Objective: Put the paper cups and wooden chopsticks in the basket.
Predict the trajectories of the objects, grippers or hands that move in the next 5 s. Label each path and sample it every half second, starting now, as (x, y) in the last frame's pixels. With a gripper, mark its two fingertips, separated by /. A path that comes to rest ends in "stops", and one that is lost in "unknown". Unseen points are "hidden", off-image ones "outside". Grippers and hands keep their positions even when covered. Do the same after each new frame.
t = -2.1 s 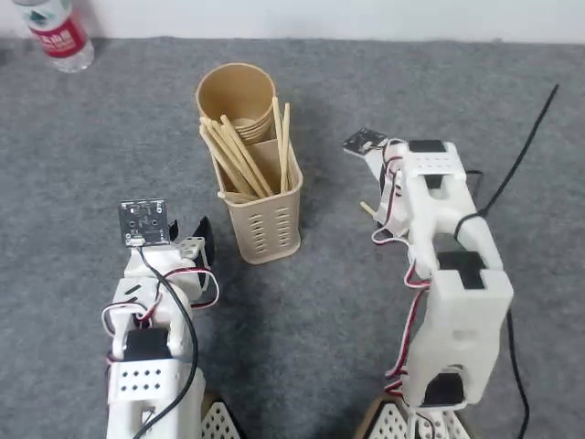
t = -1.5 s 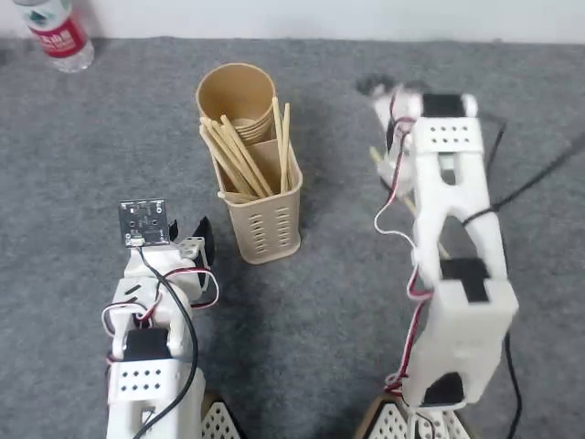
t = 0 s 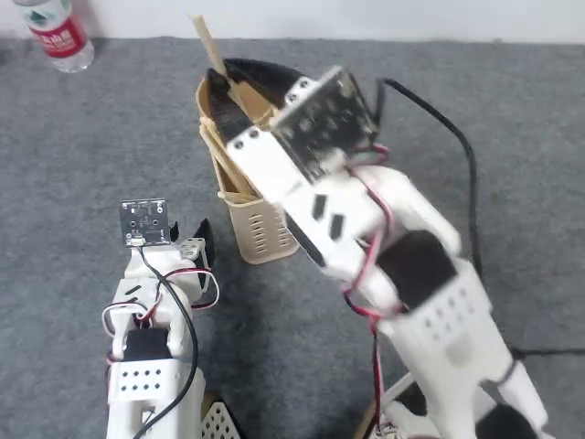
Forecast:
wooden chopstick: (235, 92) (236, 108) (242, 157) (245, 173) (245, 176) (245, 179) hidden hidden (282, 188) stops
beige plastic basket: (256, 185) (256, 185) (256, 185) (256, 185) (256, 187) (280, 189) (359, 192) (325, 189) (307, 199) stops
stack of brown paper cups: (239, 112) (239, 112) (239, 112) (239, 112) (242, 113) (283, 121) (414, 143) (367, 138) (345, 164) (341, 170) (341, 170)
right gripper: (210, 70)/(226, 62) (205, 78)/(228, 61) (210, 82)/(255, 49) (225, 108)/(261, 75) (239, 160)/(266, 132) (268, 202)/(290, 179) (327, 186)/(346, 172) (287, 185)/(305, 172) (284, 109)/(327, 96) (382, 160)/(420, 157) (370, 187)/(402, 183)

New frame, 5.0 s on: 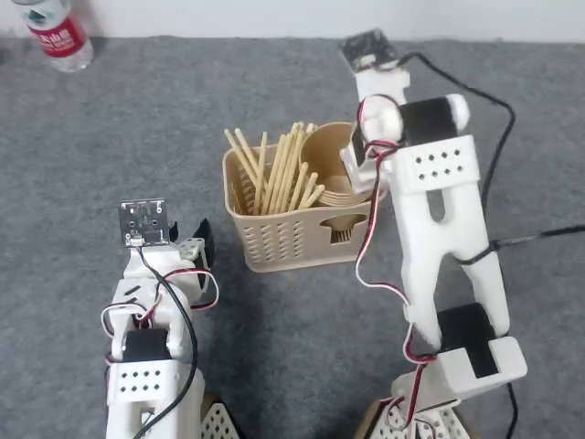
wooden chopstick: (282, 188) (280, 204) (278, 219) (290, 186) (289, 172) (284, 166) (279, 162) (275, 165) (273, 169) (274, 171) (274, 174)
beige plastic basket: (304, 202) (314, 196) (323, 191) (334, 155) (334, 160) (331, 176) (328, 189) (325, 188) (324, 188) (325, 191) (325, 193)
stack of brown paper cups: (341, 170) (341, 164) (341, 158) (363, 123) (367, 128) (365, 144) (363, 157) (360, 155) (359, 155) (361, 159) (363, 163)
left gripper: (176, 221)/(206, 219) (176, 221)/(206, 219) (176, 221)/(206, 219) (176, 221)/(206, 219) (176, 221)/(206, 219) (176, 221)/(206, 219) (176, 221)/(206, 219) (176, 221)/(206, 219) (169, 213)/(199, 209) (149, 191)/(183, 185) (159, 171)/(196, 167)
right gripper: (370, 187)/(402, 183) (371, 174)/(396, 170) (373, 160)/(391, 157) (396, 122)/(413, 122) (397, 129)/(414, 130) (391, 148)/(407, 151) (385, 162)/(402, 168) (381, 159)/(401, 164) (400, 158)/(421, 162) (452, 159)/(474, 162) (497, 178)/(517, 181)

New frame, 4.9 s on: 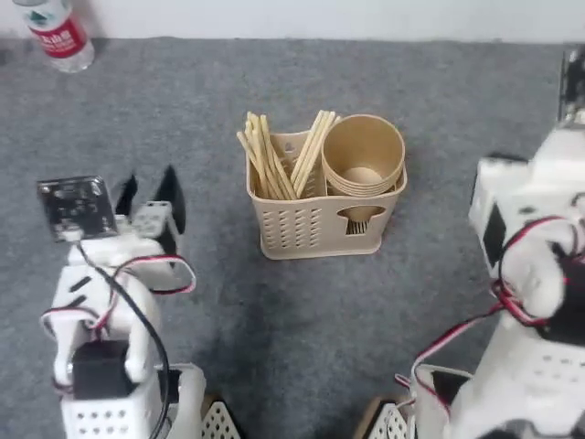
left gripper: (133, 174)/(170, 166) (198, 172)/(242, 170) (222, 179)/(274, 174) (188, 190)/(243, 185) (153, 201)/(211, 196) (119, 212)/(180, 207) (101, 204)/(164, 192) (140, 248)/(187, 236) (172, 280)/(209, 275) (186, 287)/(223, 284) (190, 289)/(219, 288)
right gripper: (494, 160)/(516, 163) (486, 221)/(502, 223) (463, 261)/(475, 263) (453, 248)/(466, 249) (443, 234)/(457, 235) (433, 221)/(448, 220) (416, 218)/(431, 217) (403, 251)/(416, 252) (409, 300)/(423, 300) (406, 309)/(419, 308) (399, 307)/(410, 305)

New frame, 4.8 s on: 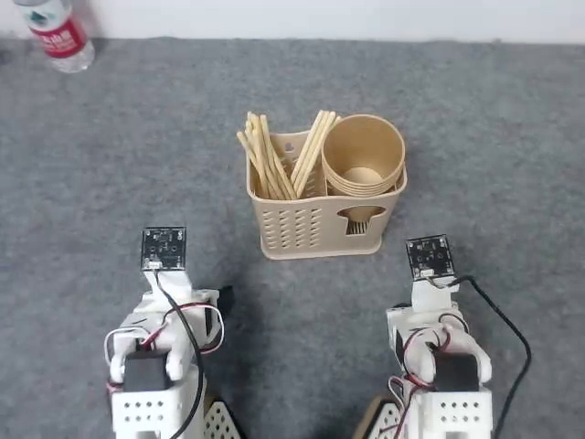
left gripper: (190, 289)/(230, 286) (190, 289)/(202, 290) (190, 289)/(229, 286) (188, 289)/(227, 286) (187, 289)/(226, 286) (186, 289)/(207, 288) (186, 289)/(217, 288) (194, 288)/(270, 292) (193, 288)/(292, 309) (195, 289)/(297, 320) (197, 290)/(293, 311)
right gripper: (399, 307)/(410, 305) (399, 307)/(410, 305) (399, 306)/(411, 305) (402, 306)/(413, 304) (404, 305)/(416, 303) (405, 305)/(417, 303) (405, 305)/(417, 303) (405, 302)/(504, 310) (409, 279)/(545, 314) (408, 288)/(553, 324) (406, 302)/(536, 319)

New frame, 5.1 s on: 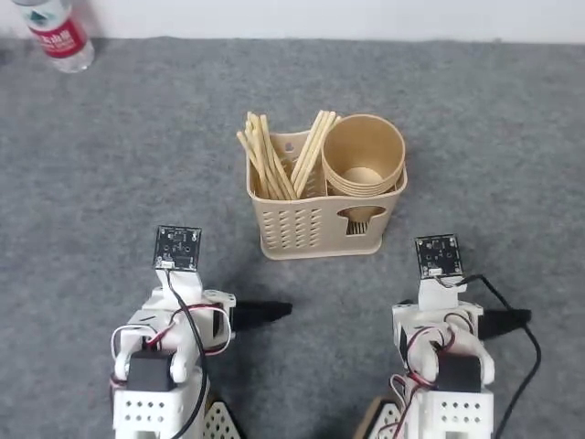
left gripper: (197, 290)/(292, 307) (197, 290)/(239, 288) (197, 290)/(209, 287) stops
right gripper: (406, 302)/(531, 315) (406, 302)/(463, 301) (406, 302)/(418, 301) stops

